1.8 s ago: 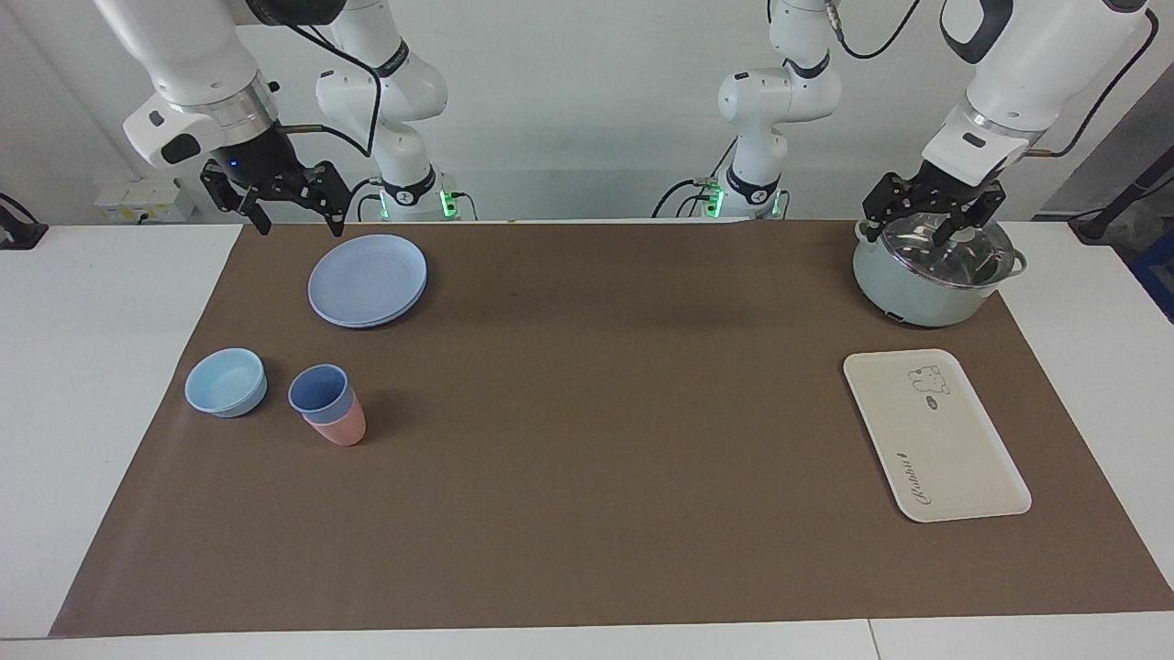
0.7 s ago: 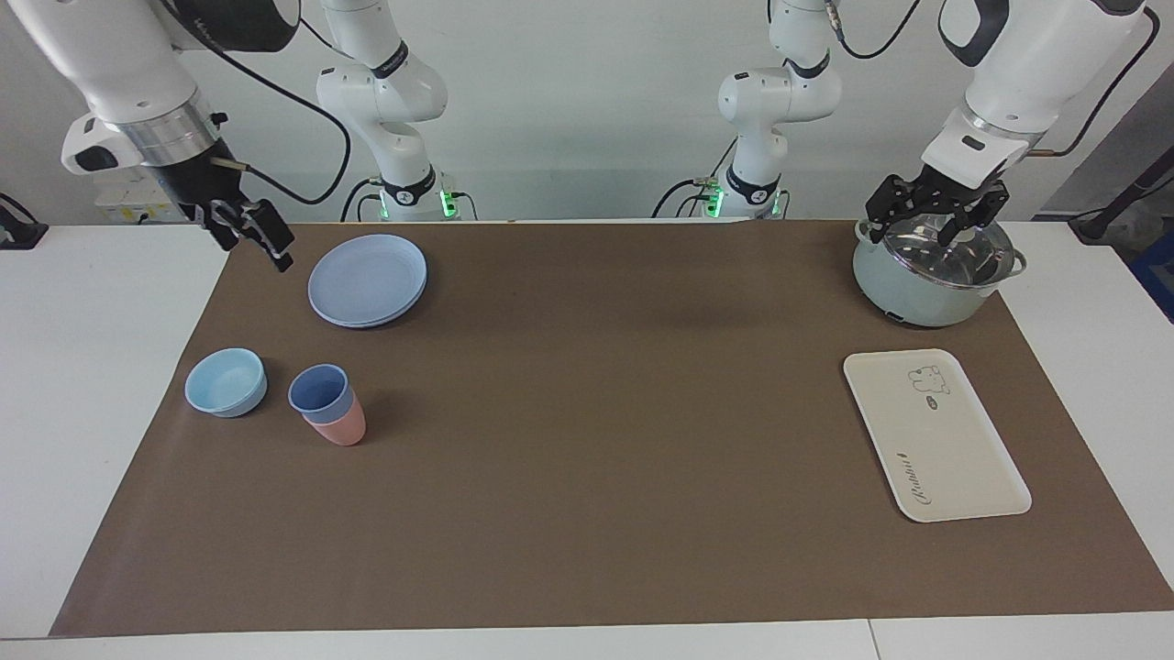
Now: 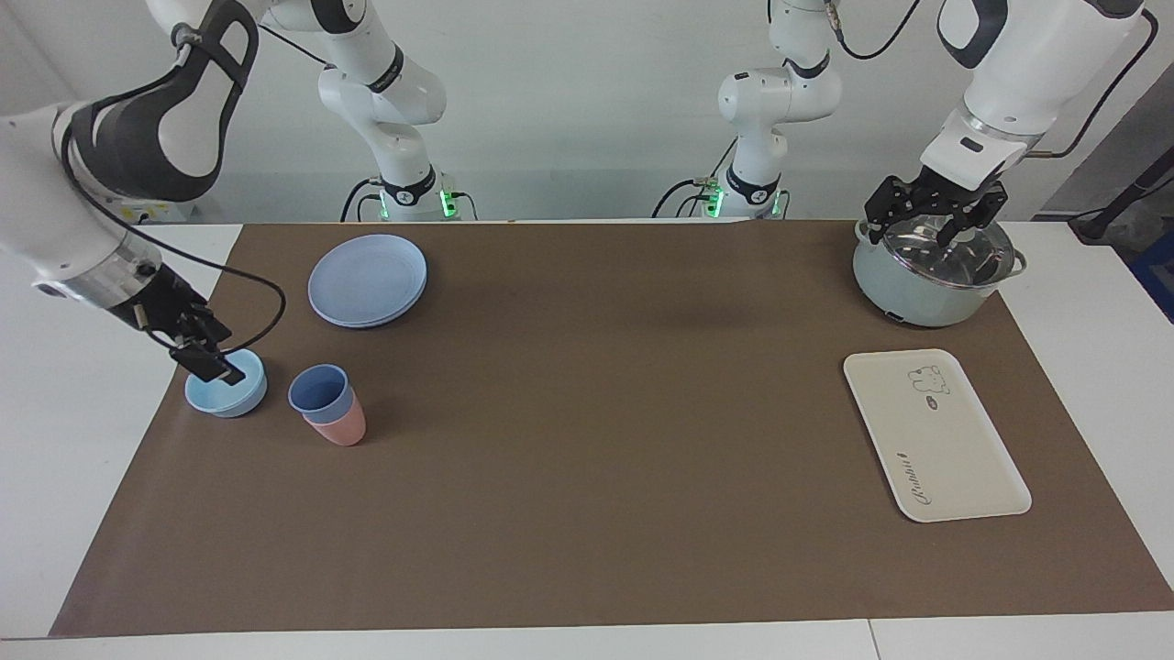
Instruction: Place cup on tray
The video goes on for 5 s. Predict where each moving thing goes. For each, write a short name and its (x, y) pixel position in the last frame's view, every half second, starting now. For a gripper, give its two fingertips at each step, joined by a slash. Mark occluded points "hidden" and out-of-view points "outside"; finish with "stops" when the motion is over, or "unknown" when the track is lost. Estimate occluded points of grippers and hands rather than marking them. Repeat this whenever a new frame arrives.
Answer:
blue cup: (326, 401) (326, 401) (326, 401) (328, 400) (359, 384) (442, 359) (523, 349) (608, 310) stops
pink cup: (334, 414) (334, 414) (334, 414) (335, 413) (366, 398) (447, 374) (524, 366) (606, 331) stops
robot's left gripper: (878, 238)/(941, 240) (875, 239)/(938, 241) (873, 238)/(936, 240) (873, 238)/(936, 241) (872, 238)/(935, 241) (863, 240)/(924, 242) (777, 252)/(834, 244) (656, 262)/(704, 255) (623, 269)/(664, 262) (607, 296)/(643, 287) (624, 299)/(632, 297)
robot's right gripper: (227, 349)/(236, 390) (263, 404)/(265, 450) (311, 412)/(315, 457) (334, 402)/(338, 444) (362, 393)/(368, 427) (445, 368)/(458, 401) (561, 340)/(570, 376) (596, 319)/(603, 356) stops

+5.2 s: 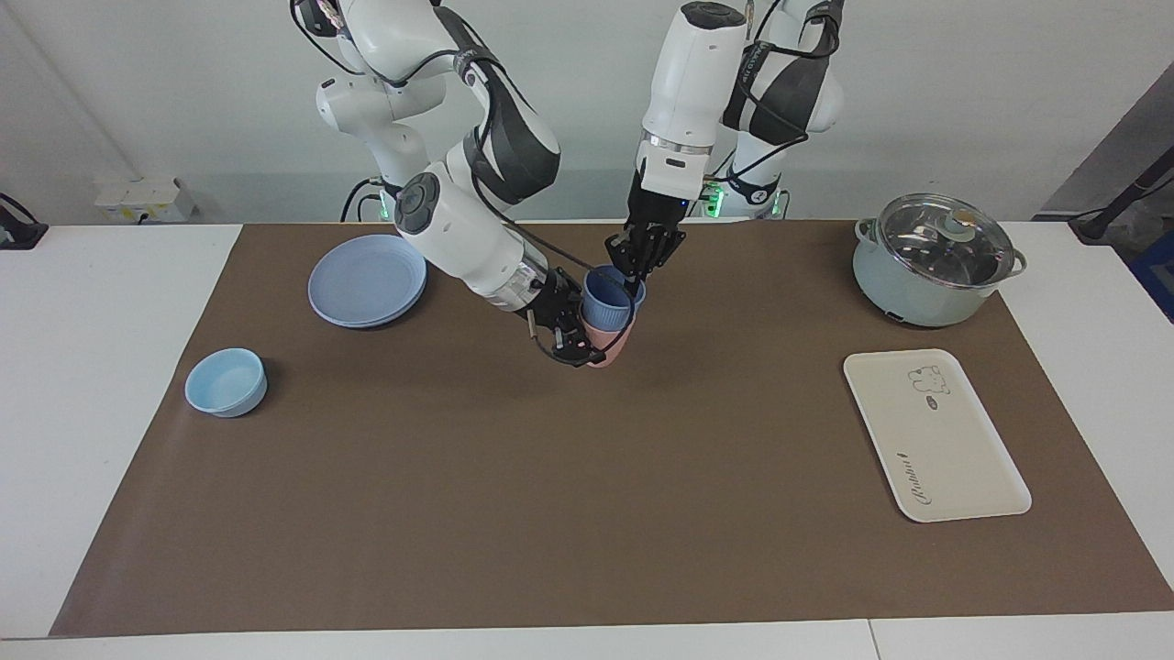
blue cup: (611, 308) (668, 283) (822, 316) (897, 344) (932, 387) stops
pink cup: (605, 332) (556, 353) (455, 383) (404, 396) (345, 416) stops
robot's left gripper: (631, 294)/(633, 294) (654, 257)/(656, 257) (860, 300)/(862, 300) (978, 354)/(980, 354) (960, 379)/(962, 378) (964, 372)/(997, 369) (902, 295)/(965, 302) (818, 278)/(879, 287) (853, 222)/(920, 229) (868, 228)/(933, 233) (869, 226)/(935, 231)
robot's right gripper: (594, 321)/(601, 358) (571, 335)/(574, 373) (462, 376)/(454, 415) (368, 396)/(346, 433) (362, 407)/(337, 444) (347, 399)/(324, 442) (305, 412)/(297, 446) (278, 422)/(278, 448) (241, 386)/(263, 407) (297, 342)/(341, 355) (341, 306)/(395, 312)

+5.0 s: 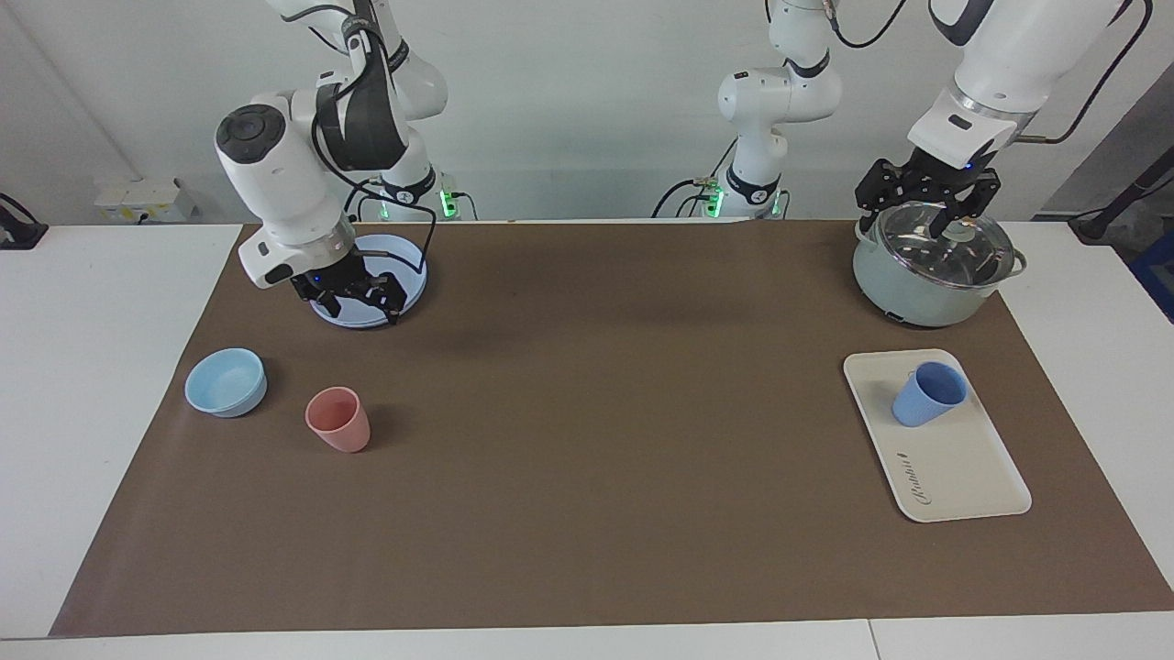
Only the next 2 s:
robot's right gripper: (340, 304)/(395, 310) (305, 254)/(367, 260) (271, 226)/(337, 236) (278, 231)/(343, 240) (283, 238)/(346, 245)

